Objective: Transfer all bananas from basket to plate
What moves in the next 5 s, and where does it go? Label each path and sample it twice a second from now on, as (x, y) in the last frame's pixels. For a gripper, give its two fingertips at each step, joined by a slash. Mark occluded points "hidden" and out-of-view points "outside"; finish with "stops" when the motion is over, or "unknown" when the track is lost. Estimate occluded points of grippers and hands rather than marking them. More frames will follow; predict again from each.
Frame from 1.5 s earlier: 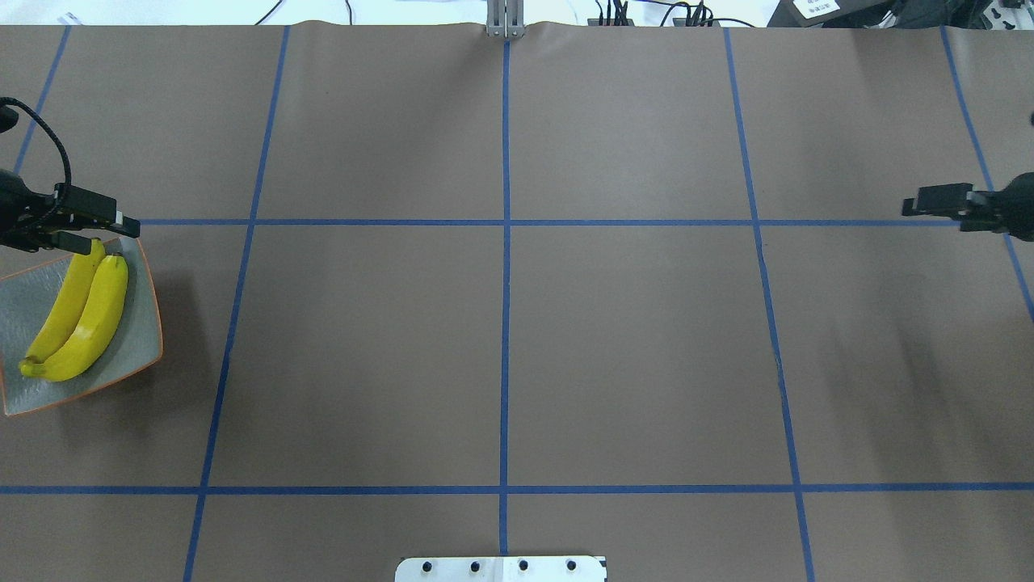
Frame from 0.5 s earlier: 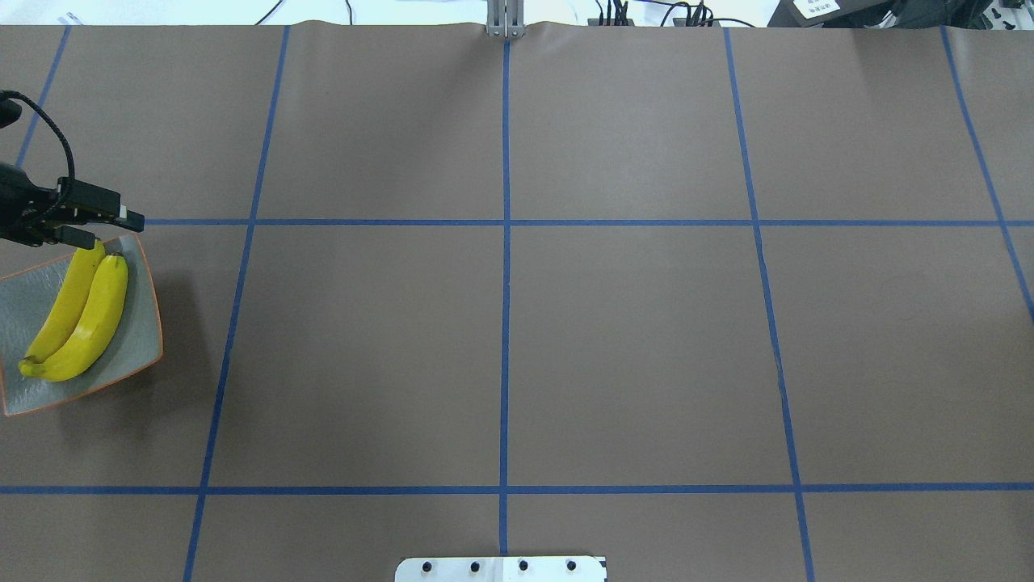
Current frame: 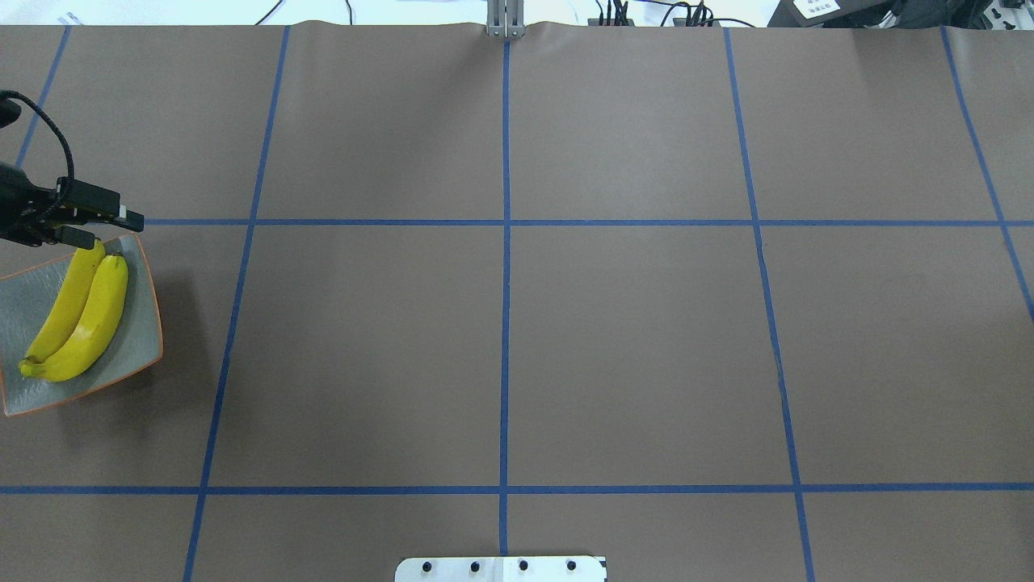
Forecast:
curved yellow banana: hidden hidden hidden hidden (1023, 171) (825, 154) (640, 195) (500, 244) (489, 249) stops
robot's left gripper: (96, 241)/(142, 225) (93, 243)/(139, 227) (90, 244)/(136, 228) (92, 243)/(138, 227) (131, 217)/(175, 193) (223, 174)/(267, 140) (313, 165)/(359, 130) (393, 190)/(443, 157) (432, 209)/(485, 177) (461, 218)/(513, 185) (472, 220)/(513, 194)
robot's right gripper: outside outside outside outside outside (806, 132)/(827, 147) (558, 207)/(583, 219) (490, 241)/(517, 252) (481, 242)/(508, 253) stops

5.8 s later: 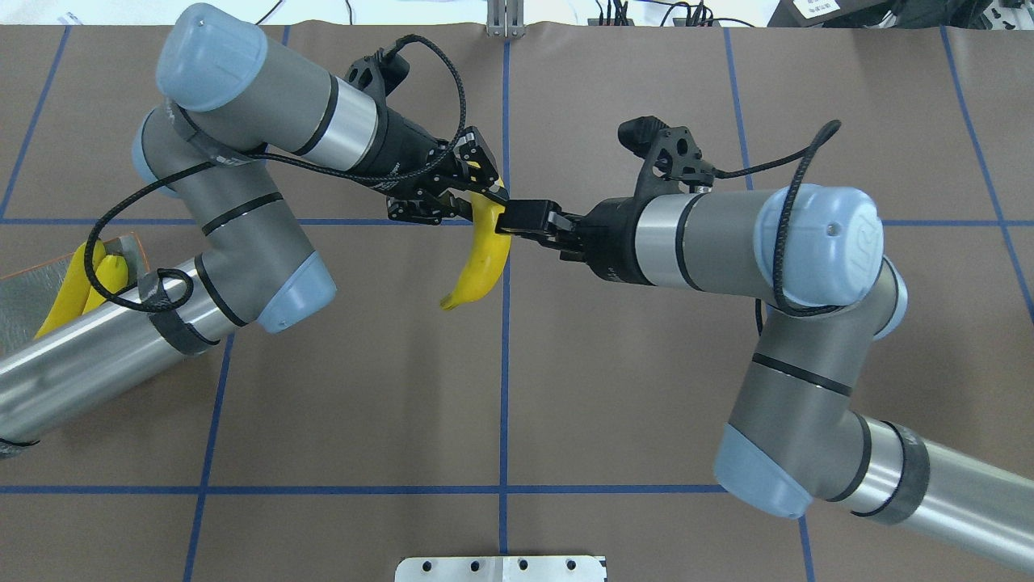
curved yellow banana: (483, 243) (356, 239) (192, 239) (71, 241) (26, 253) (12, 261) (11, 265) (29, 282) (44, 295) stops
robot's left gripper: (481, 216)/(504, 200) (356, 212)/(376, 196) (187, 217)/(206, 206) (71, 230)/(93, 224) (19, 244)/(45, 240) (0, 257)/(28, 254) outside/(28, 255) (4, 266)/(34, 263) outside/(49, 261) (11, 256)/(74, 249) (72, 217)/(130, 204)
robot's right gripper: (498, 224)/(555, 248) (591, 207)/(645, 233) (660, 195)/(713, 218) (711, 183)/(764, 201) (717, 181)/(771, 199) (719, 179)/(773, 198) (721, 177)/(774, 196) (721, 177)/(774, 196) (722, 174)/(776, 193) (769, 160)/(823, 179) (936, 160)/(991, 174)

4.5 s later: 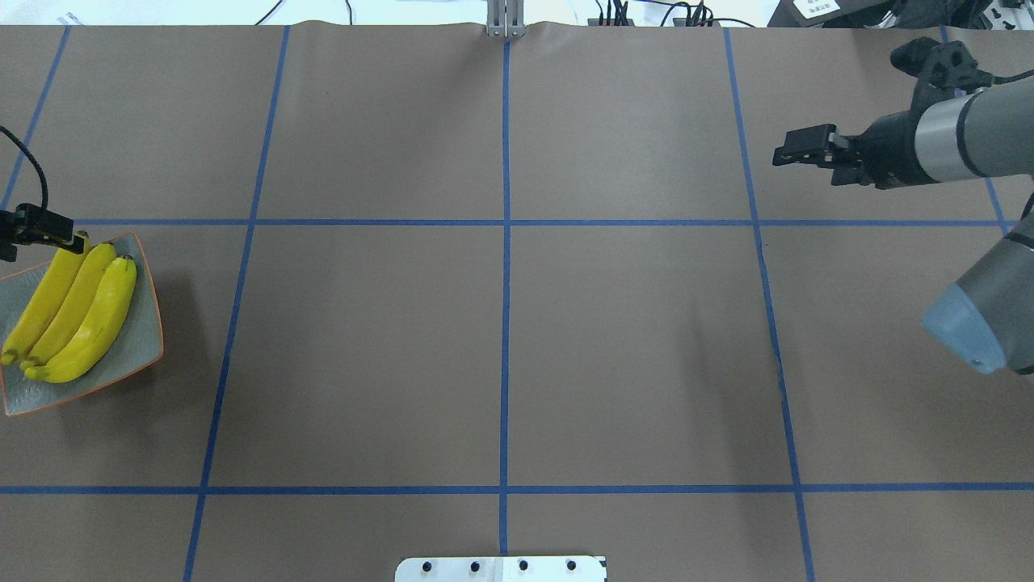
robot's left gripper: (15, 254)/(78, 247) (74, 216)/(133, 202) (98, 203)/(155, 183) (102, 203)/(159, 182) (102, 204)/(159, 182) (102, 205)/(159, 183) (102, 205)/(158, 183) (102, 204)/(158, 182) (103, 204)/(160, 181) (122, 209)/(178, 184) (134, 212)/(190, 187)
robot's right gripper: (776, 160)/(829, 178) (950, 161)/(1004, 174) outside outside outside outside outside outside outside outside outside

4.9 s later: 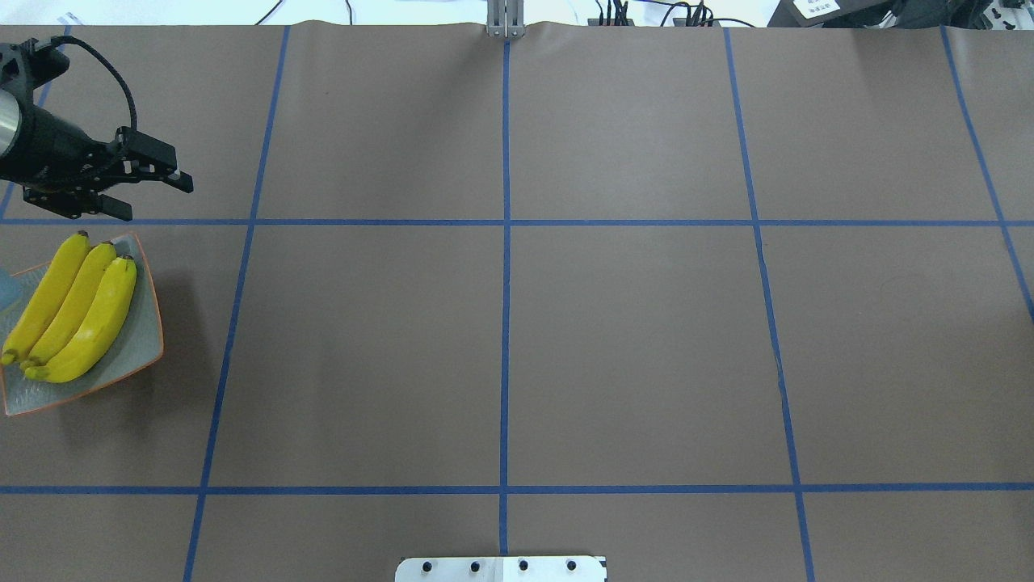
bright yellow banana: hidden hidden hidden (828, 90) (657, 122) (554, 155) (534, 169) (524, 178) (519, 184) stops
robot's left gripper: (134, 212)/(190, 187) (146, 203)/(202, 178) (186, 171)/(240, 143) (241, 128)/(292, 95) (281, 121)/(326, 85) (350, 120)/(395, 84) (420, 140)/(468, 106) (460, 163)/(511, 130) (477, 168)/(526, 133) (483, 170)/(531, 137) (490, 174)/(535, 144)
robot's right gripper: outside outside (1014, 115)/outside (797, 76)/(824, 90) (628, 116)/(652, 134) (537, 142)/(560, 163) (522, 156)/(543, 178) (510, 165)/(532, 186) (504, 172)/(525, 192) stops

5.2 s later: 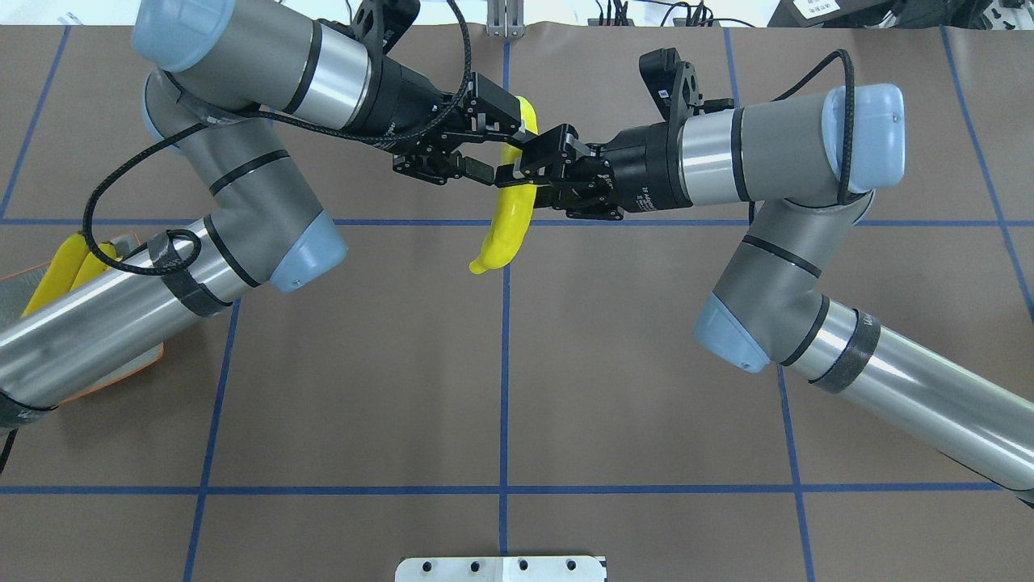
bright yellow banana: (512, 189) (510, 193) (510, 195) (453, 201) (350, 213) (257, 233) (182, 270) (124, 298) (99, 319) stops
robot's left gripper: (493, 175)/(535, 147) (503, 175)/(536, 153) (514, 173)/(535, 159) (482, 179)/(502, 163) (349, 177)/(366, 163) (260, 207)/(283, 199) (188, 241)/(217, 241) (129, 264)/(159, 269) (104, 287)/(135, 293) (102, 299)/(133, 304) (100, 301)/(130, 306)
robot's right gripper: (497, 179)/(518, 198) (495, 180)/(516, 199) (495, 177)/(527, 206) (577, 183)/(608, 219) (693, 180)/(721, 209) (753, 181)/(782, 207) (792, 186)/(823, 207) stops

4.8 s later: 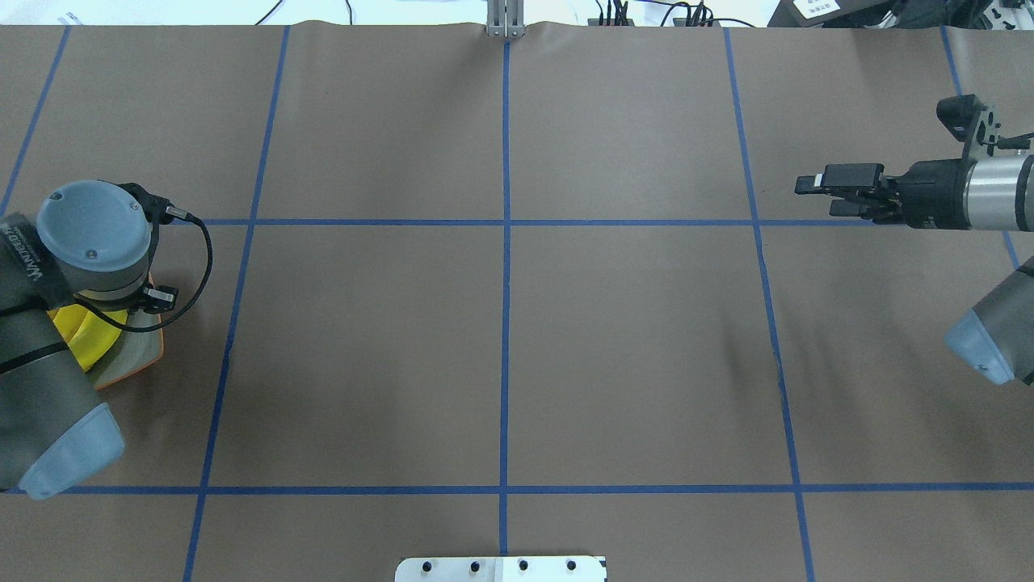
robot's left gripper: (101, 300)/(131, 306) (90, 299)/(139, 309) (90, 287)/(164, 303) (118, 237)/(190, 252) (16, 155)/(87, 171) outside outside outside stops
robot's right gripper: (795, 187)/(827, 207) (796, 187)/(827, 207) (804, 183)/(836, 203) (865, 163)/(904, 179) (947, 144)/(998, 153) outside outside outside outside outside outside

